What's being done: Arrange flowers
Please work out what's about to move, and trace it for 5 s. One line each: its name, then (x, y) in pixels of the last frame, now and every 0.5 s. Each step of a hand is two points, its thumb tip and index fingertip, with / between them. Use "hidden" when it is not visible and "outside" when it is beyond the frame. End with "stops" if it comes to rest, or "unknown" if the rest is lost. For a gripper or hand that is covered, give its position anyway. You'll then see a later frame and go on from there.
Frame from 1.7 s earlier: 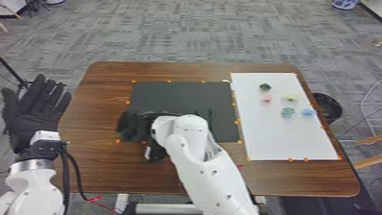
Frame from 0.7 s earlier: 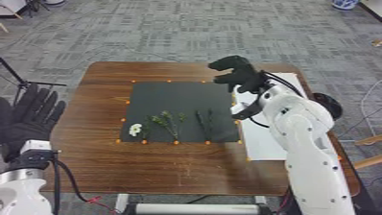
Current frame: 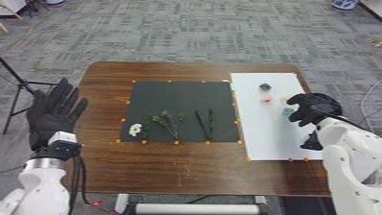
teal flower head: (288, 112) hidden hidden hidden hidden hidden (163, 93) (146, 100) (144, 103) (146, 105) (150, 107)
left robot hand: (38, 91)/(64, 79) (48, 82)/(72, 72) (46, 81)/(70, 71) (34, 85)/(62, 75) (23, 90)/(53, 79) (9, 99)/(46, 83) (5, 101)/(41, 83) (15, 90)/(43, 76) (19, 85)/(46, 70) (20, 88)/(47, 73) (25, 88)/(51, 73)
right robot hand: (291, 119)/(288, 102) (287, 119)/(286, 106) (276, 113)/(275, 103) (260, 103)/(259, 95) (243, 93)/(242, 87) (206, 90)/(202, 84) (164, 95)/(159, 89) (147, 102)/(143, 96) (144, 106)/(141, 99) (148, 108)/(144, 101) (151, 110)/(147, 102)

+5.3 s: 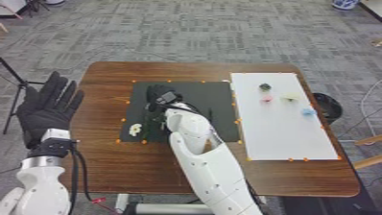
left robot hand: (30, 88)/(56, 73) (30, 88)/(56, 73) (27, 88)/(54, 73) (22, 91)/(49, 76) (22, 92)/(49, 77) (22, 93)/(50, 78) (29, 93)/(56, 79) (35, 88)/(61, 75) (42, 83)/(67, 69) (44, 79)/(69, 66) (46, 78)/(71, 65)
right robot hand: (152, 110)/(148, 103) (151, 110)/(148, 100) (151, 111)/(149, 97) (156, 112)/(157, 94) (158, 114)/(158, 98) (159, 115)/(159, 98) (183, 95)/(185, 81) (248, 95)/(254, 79) (287, 107)/(295, 90) (304, 115)/(310, 101) (308, 121)/(309, 110)

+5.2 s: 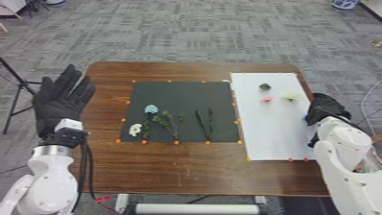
blue flower head: (309, 118) (307, 120) (296, 109) (249, 98) (199, 97) (175, 103) (170, 108) stops
left robot hand: (47, 78)/(72, 66) (40, 79)/(66, 66) (34, 82)/(60, 69) (30, 86)/(58, 74) (29, 92)/(58, 81) (34, 95)/(61, 83) (37, 94)/(64, 82) (37, 91)/(65, 79) (38, 89)/(65, 77) stops
right robot hand: (308, 122)/(308, 113) (307, 125)/(305, 117) (298, 113)/(297, 105) (251, 101)/(249, 94) (201, 99)/(197, 91) (178, 104)/(174, 97) (171, 109)/(168, 101) (170, 111)/(166, 102) (168, 112)/(164, 103) (171, 112)/(168, 102) (173, 113)/(169, 104)

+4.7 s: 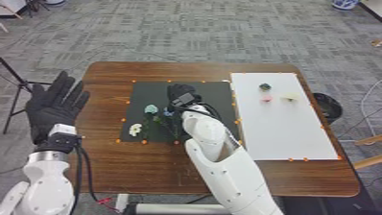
blue flower head: (170, 111) (169, 112) (171, 110) hidden (159, 116) (158, 117) (161, 119) stops
left robot hand: (36, 85)/(64, 72) (39, 90)/(66, 77) (44, 88)/(70, 76) (46, 86)/(72, 74) (48, 85)/(75, 74) (49, 84)/(76, 73) (49, 84)/(75, 73) (46, 86)/(71, 74) (40, 88)/(66, 75) (35, 90)/(59, 77) (32, 92)/(53, 79)
right robot hand: (173, 112)/(169, 102) (173, 113)/(169, 105) (174, 113)/(169, 104) (163, 114)/(159, 104) (162, 116)/(158, 107) (162, 118)/(158, 107) (163, 119)/(160, 104) (182, 99)/(183, 86) (234, 98)/(234, 86) (268, 104)/(268, 92) (260, 108)/(260, 98)

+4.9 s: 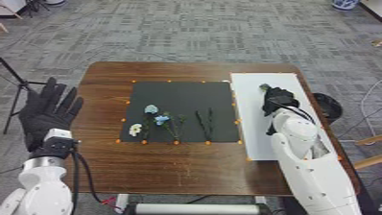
pink flower head: hidden hidden (195, 95) (190, 100) (183, 108) (176, 116) (175, 120) (177, 121) stops
left robot hand: (32, 92)/(52, 79) (33, 92)/(55, 80) (34, 93)/(59, 81) (37, 92)/(62, 80) (41, 90)/(66, 78) (45, 88)/(70, 76) (45, 88)/(69, 76) (42, 89)/(66, 77) (41, 89)/(66, 76) (42, 94)/(66, 81) (42, 95)/(67, 82)
right robot hand: (266, 109)/(266, 99) (238, 104)/(237, 95) (210, 99)/(207, 92) (195, 102)/(191, 95) (188, 110)/(184, 102) (181, 118)/(178, 109) (191, 112)/(189, 103) (213, 98)/(212, 86) (258, 84)/(261, 70) (282, 102)/(285, 87) (288, 107)/(288, 101)

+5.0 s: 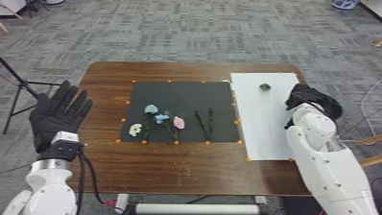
large cream flower head: hidden hidden (285, 99) (249, 95) (210, 101) (206, 108) (205, 111) (203, 111) stops
left robot hand: (42, 95)/(67, 82) (44, 95)/(68, 82) (45, 96)/(68, 83) (43, 96)/(67, 83) (44, 96)/(67, 83) (46, 95)/(70, 82) (47, 94)/(71, 82) (48, 94)/(72, 82) (49, 94)/(72, 82) (50, 92)/(74, 81) (55, 88)/(77, 76)
right robot hand: (288, 107)/(288, 101) (289, 107)/(291, 100) (283, 101)/(282, 95) (248, 96)/(245, 91) (210, 101)/(206, 96) (206, 109)/(202, 103) (204, 111)/(200, 105) (203, 111)/(198, 104) (200, 110)/(195, 102) (219, 93)/(216, 77) (250, 93)/(252, 73)

